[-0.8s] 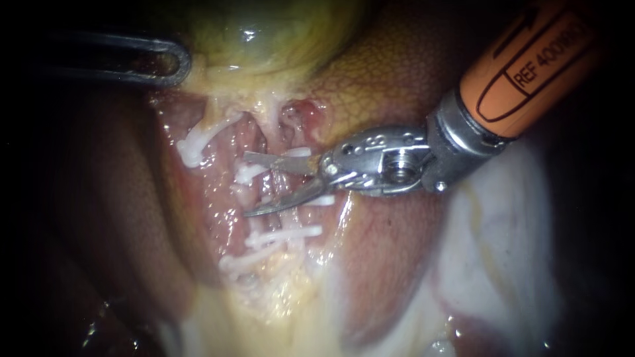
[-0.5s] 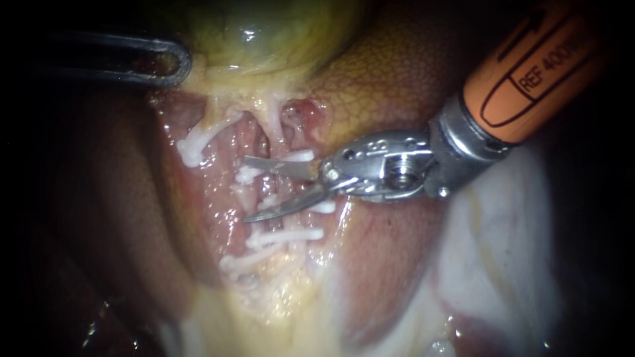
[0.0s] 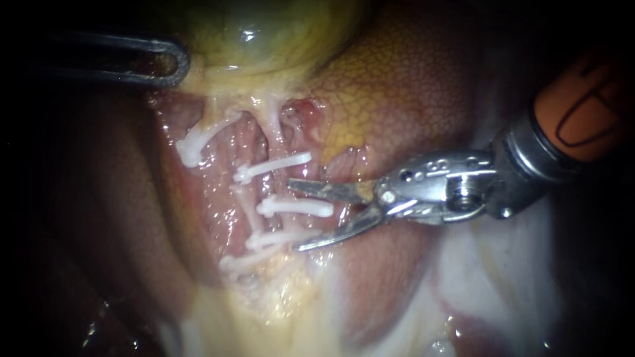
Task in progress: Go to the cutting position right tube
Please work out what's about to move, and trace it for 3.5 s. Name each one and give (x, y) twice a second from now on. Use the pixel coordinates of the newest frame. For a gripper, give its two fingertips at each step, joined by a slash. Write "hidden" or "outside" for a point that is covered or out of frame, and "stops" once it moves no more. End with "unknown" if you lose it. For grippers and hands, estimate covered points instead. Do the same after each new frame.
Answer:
white surgical clip: (272, 166) (272, 166) (271, 167) (272, 166) (269, 167) (266, 169) (263, 171) (261, 173)
white surgical clip: (295, 206) (295, 206) (297, 203) (296, 204) (293, 209) (292, 212) (291, 216) (290, 218)
right gripper: (287, 182)/(295, 249) (307, 174)/(316, 230) (306, 173)/(297, 215) (292, 188)/(281, 232) (234, 185)/(252, 230) (219, 188)/(241, 237) (203, 191)/(230, 244) (190, 193)/(221, 249)

